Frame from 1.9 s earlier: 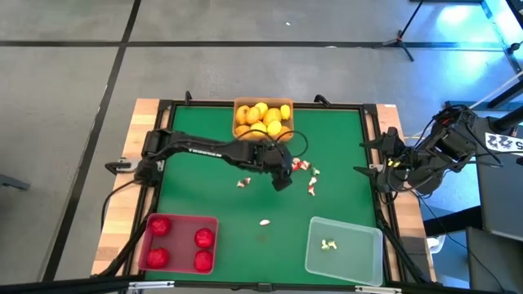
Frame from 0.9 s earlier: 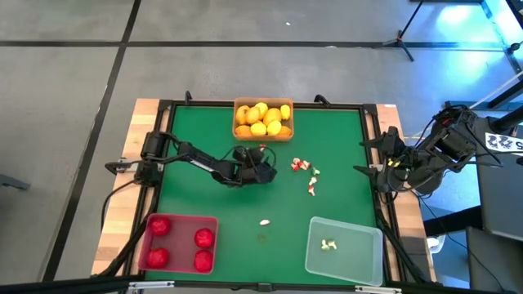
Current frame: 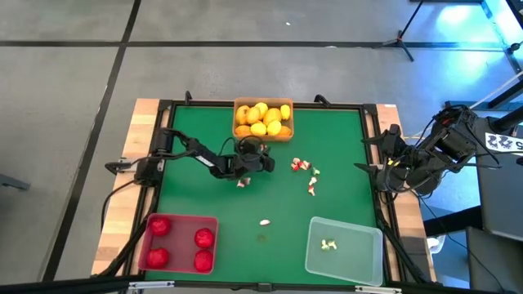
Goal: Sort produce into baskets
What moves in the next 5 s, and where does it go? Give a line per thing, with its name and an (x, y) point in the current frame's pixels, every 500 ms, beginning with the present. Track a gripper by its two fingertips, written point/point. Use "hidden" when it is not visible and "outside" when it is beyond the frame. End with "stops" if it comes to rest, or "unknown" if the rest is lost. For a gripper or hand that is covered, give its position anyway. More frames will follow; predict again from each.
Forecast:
red and white produce piece: (261, 148) (261, 147) (267, 151) (293, 172) (321, 200) (334, 226) (330, 241) (311, 250) stops
robot's left gripper: (262, 144)/(271, 148) (261, 145)/(267, 148) (270, 151)/(272, 152) (297, 172)/(298, 174) (324, 199)/(325, 203) (338, 226)/(338, 229) (334, 239)/(333, 245) (336, 214)/(338, 225) (314, 165)/(318, 176) (302, 165)/(306, 173) (298, 160)/(303, 169)

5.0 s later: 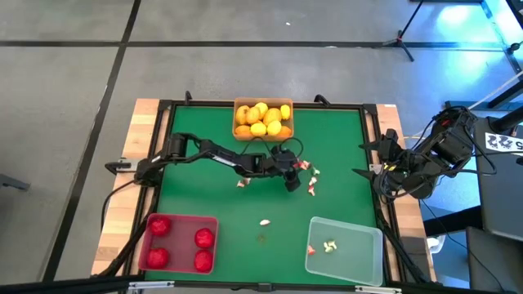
red-capped toy mushroom: (295, 167) hidden hidden hidden (282, 172) (284, 173) (284, 173) (285, 173) (297, 181) (317, 199) (328, 212)
robot's left gripper: (298, 160)/(303, 169) (293, 162)/(298, 170) (299, 158)/(303, 165) (286, 154)/(292, 164) (284, 165)/(291, 178) (281, 169)/(289, 180) (281, 174)/(286, 181) (282, 173)/(285, 176) (297, 179)/(300, 182) (320, 199)/(321, 204) (327, 212)/(327, 216)

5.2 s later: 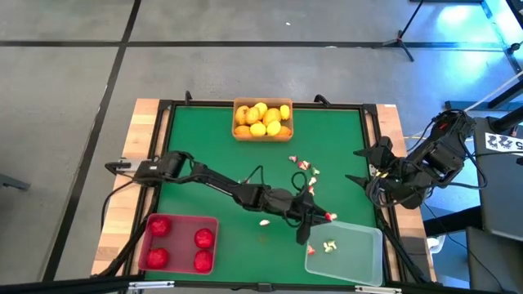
red-capped toy mushroom: (331, 216) (325, 229) (319, 242) (315, 250) stops
robot's left gripper: (330, 217)/(331, 222) (331, 235)/(330, 241) (329, 230)/(328, 242) (324, 178)/(326, 190) (311, 147)/(314, 156) (308, 152)/(310, 159) (301, 156)/(304, 162) (294, 152)/(297, 158) (296, 158)/(298, 165) (300, 161)/(301, 168) (302, 157)/(305, 163)

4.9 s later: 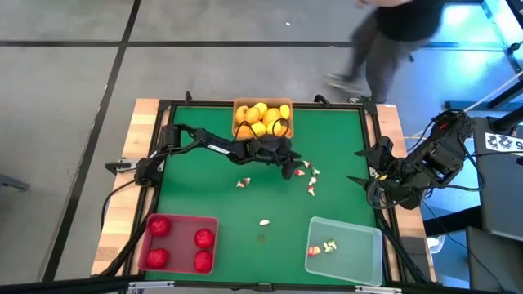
robot's left gripper: (302, 157)/(305, 163) (305, 154)/(307, 161) (299, 157)/(300, 170) (293, 148)/(297, 161) (293, 151)/(298, 163) (293, 155)/(297, 166) (294, 159)/(297, 165) (301, 153)/(303, 158) (295, 158)/(298, 164) (291, 155)/(297, 166) (288, 155)/(295, 166)
robot's right gripper: (348, 177)/(355, 155) (347, 174)/(355, 152) (346, 170)/(355, 149) (345, 168)/(355, 148) (345, 168)/(356, 148) (345, 168)/(356, 148) (345, 168)/(356, 149) (361, 154)/(366, 132) (377, 141)/(376, 123) (365, 154)/(367, 135) (365, 154)/(367, 136)

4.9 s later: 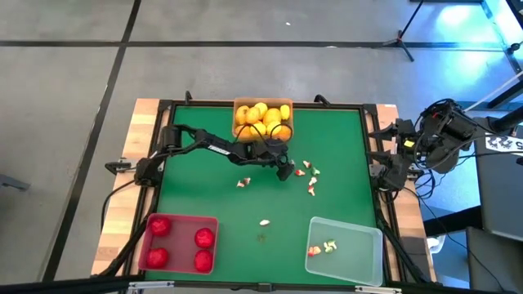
red-capped toy mushroom: (315, 250) (315, 250) (315, 250) (315, 250) (315, 250) (315, 250) (315, 250) (315, 250) (315, 250) (318, 258) (319, 265)
dark red toy mushroom: (291, 161) (291, 161) (291, 160) hidden hidden (315, 184) (322, 194) (329, 216) (326, 234) (322, 233) (321, 231)
robot's left gripper: (287, 155)/(295, 166) (290, 156)/(296, 167) (291, 158)/(296, 167) (292, 163)/(294, 167) (297, 159)/(298, 161) (317, 177)/(318, 179) (334, 188)/(334, 192) (339, 219)/(339, 222) (330, 235)/(330, 239) (328, 230)/(329, 241) (330, 210)/(332, 221)
robot's right gripper: (365, 154)/(367, 136) (365, 154)/(367, 136) (364, 154)/(367, 136) (364, 154)/(367, 136) (364, 154)/(367, 136) (365, 154)/(367, 136) (365, 153)/(368, 135) (362, 155)/(366, 137) (358, 162)/(362, 144) stops

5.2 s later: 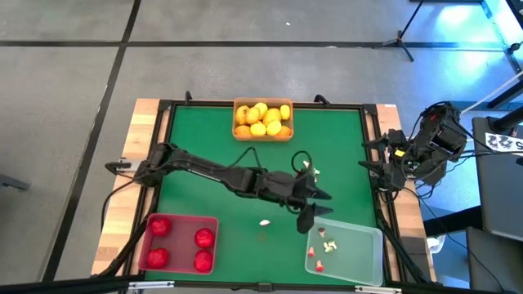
robot's left gripper: (331, 198)/(333, 210) (329, 179)/(333, 189) (326, 162)/(332, 170) (310, 130)/(314, 140) (254, 140)/(260, 150) (241, 167)/(246, 175) (240, 173)/(243, 181) (244, 183)/(246, 192) (247, 182)/(249, 191) (244, 179)/(246, 184) (247, 182)/(247, 183)

